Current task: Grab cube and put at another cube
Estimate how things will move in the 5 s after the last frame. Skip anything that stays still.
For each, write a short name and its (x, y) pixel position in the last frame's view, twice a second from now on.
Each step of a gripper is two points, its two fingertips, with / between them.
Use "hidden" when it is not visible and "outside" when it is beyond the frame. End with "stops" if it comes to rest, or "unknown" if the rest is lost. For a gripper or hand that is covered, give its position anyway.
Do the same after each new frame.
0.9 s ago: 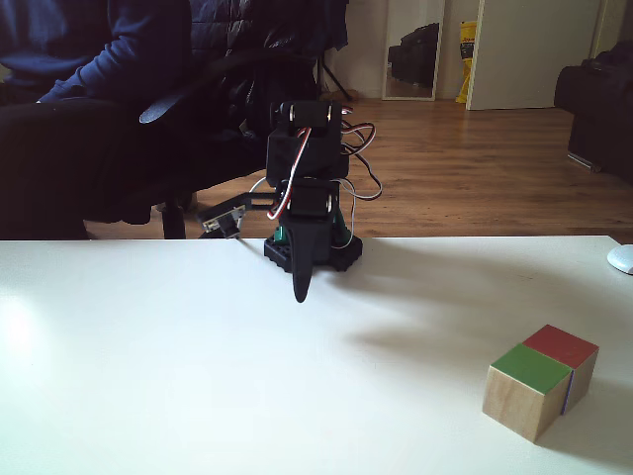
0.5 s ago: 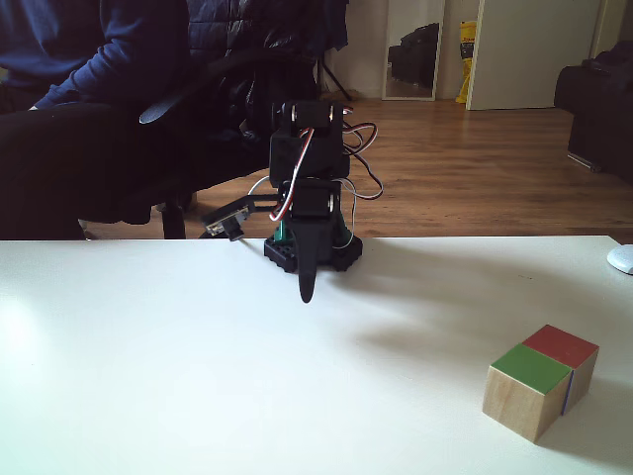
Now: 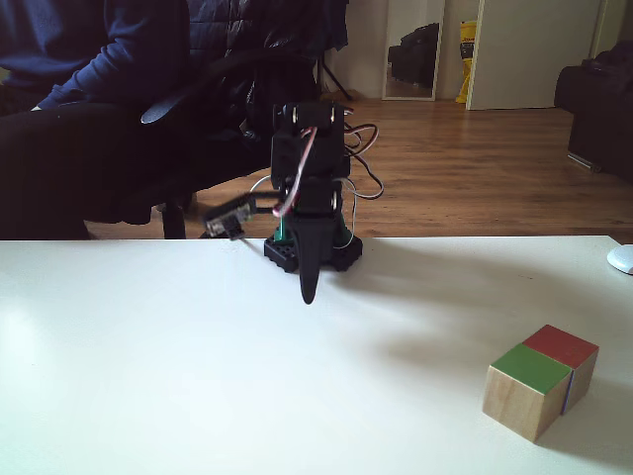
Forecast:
wooden cube with green top: (527, 392) (527, 392) (527, 392) (527, 392) (527, 392) (528, 392) (539, 352) (548, 322) (552, 315) (556, 308) (559, 310)
black robot gripper: (308, 294)/(309, 304) (351, 255)/(373, 242) (416, 278)/(482, 276) (465, 310)/(559, 324) (490, 354)/(588, 392) (502, 375)/(574, 420) (505, 338)/(569, 376) (510, 309)/(580, 342) (516, 305)/(583, 336) (522, 301)/(586, 330) (524, 302)/(593, 333)

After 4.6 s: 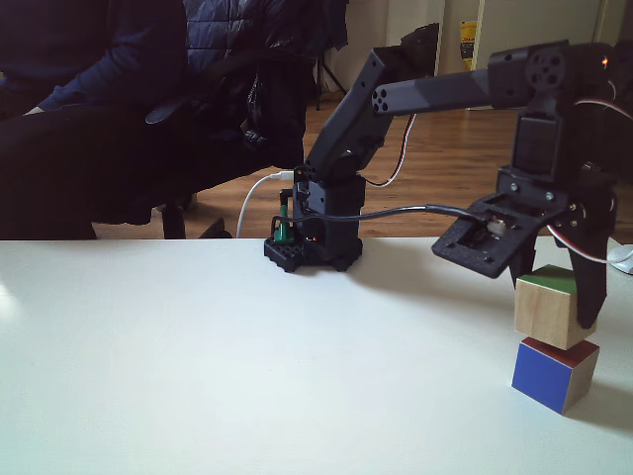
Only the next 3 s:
wooden cube with green top: (557, 307) (559, 311) (561, 315) stops
black robot gripper: (523, 300)/(587, 329) (525, 303)/(594, 333) (526, 306)/(602, 338) (527, 310)/(610, 343) (452, 305)/(508, 331) (377, 301)/(405, 319) (303, 297)/(303, 307)

